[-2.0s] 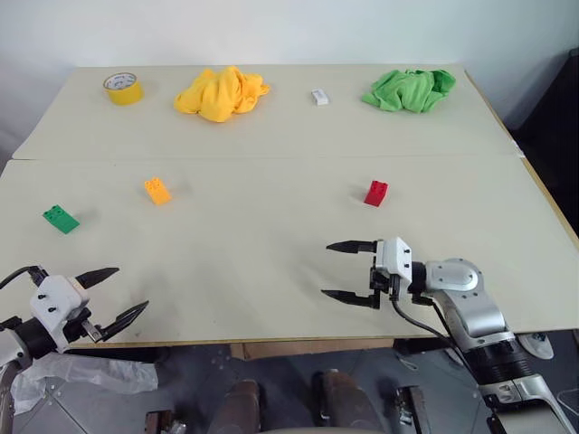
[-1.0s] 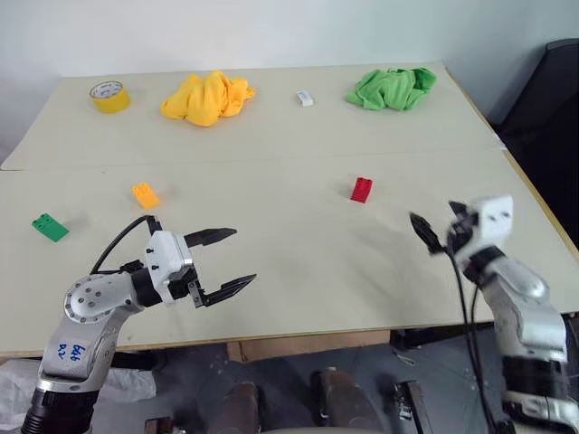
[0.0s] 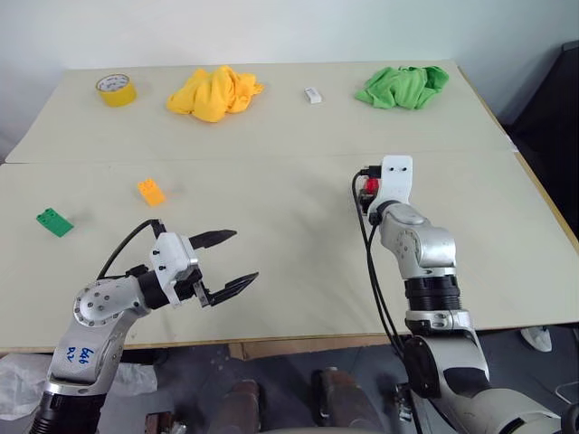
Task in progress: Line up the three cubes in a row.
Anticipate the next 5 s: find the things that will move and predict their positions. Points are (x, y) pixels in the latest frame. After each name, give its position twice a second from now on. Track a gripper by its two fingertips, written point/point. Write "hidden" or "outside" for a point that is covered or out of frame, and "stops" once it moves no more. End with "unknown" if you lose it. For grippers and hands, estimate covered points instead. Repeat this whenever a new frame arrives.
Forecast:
red toy block: (370, 190) (333, 205) (293, 240) (309, 249) (319, 249) (328, 248) (329, 248) (326, 248) (330, 248) (333, 248) (336, 248)
green toy block: (55, 222) (51, 225) (50, 226) (55, 223) (62, 218) (69, 214) (69, 213) hidden hidden hidden (195, 226)
yellow-orange toy block: (151, 193) (148, 193) (147, 194) (152, 193) (158, 191) (163, 188) (162, 188) (157, 190) (161, 188) (168, 187) (174, 185)
left gripper: (237, 232)/(259, 272) (224, 235)/(247, 273) (207, 240)/(232, 277) (176, 259)/(204, 288) (100, 297)/(135, 304) (23, 334)/(65, 320) (5, 253)/(48, 242) (30, 212)/(73, 190) (57, 225)/(93, 209) (129, 219)/(151, 221) (201, 213)/(209, 233)
right gripper: (381, 191)/(362, 190) (340, 201)/(326, 212) (292, 229)/(290, 252) (304, 234)/(305, 259) (309, 221)/(306, 256) (315, 209)/(308, 252) (315, 205)/(308, 251) (301, 205)/(295, 254) (309, 200)/(299, 248) (335, 202)/(322, 249) (361, 204)/(345, 250)

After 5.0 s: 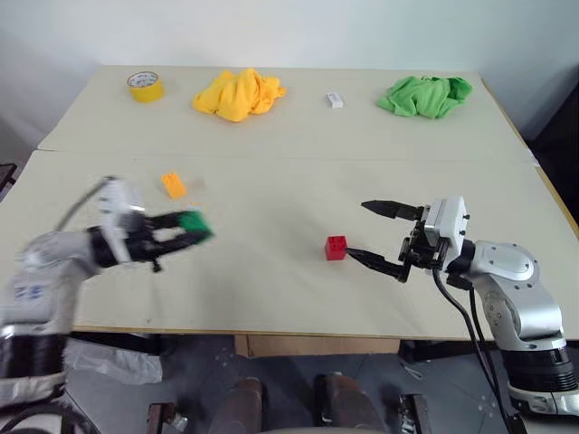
green toy block: (195, 226) (255, 245) (280, 246) (281, 242) (285, 242) (288, 242) (284, 243) stops
yellow-orange toy block: (174, 185) (162, 187) (167, 187) (167, 187) (172, 186) (176, 184) (171, 186) hidden (172, 182) (215, 250) (217, 242)
left gripper: (201, 213)/(209, 233) (261, 234)/(264, 258) (285, 235)/(287, 258) (292, 223)/(292, 256) (213, 220)/(232, 237) (133, 217)/(172, 218) (122, 180)/(164, 177) (152, 189)/(180, 185) (164, 184)/(182, 181) (213, 239)/(219, 262) (214, 225)/(218, 252)
right gripper: (361, 204)/(345, 250) (374, 213)/(355, 257) (375, 221)/(356, 263) (369, 230)/(354, 273) (351, 223)/(338, 269) (333, 217)/(322, 266) (325, 216)/(314, 265) (325, 214)/(313, 263) (327, 214)/(314, 261) (333, 214)/(320, 262) (340, 218)/(328, 266)

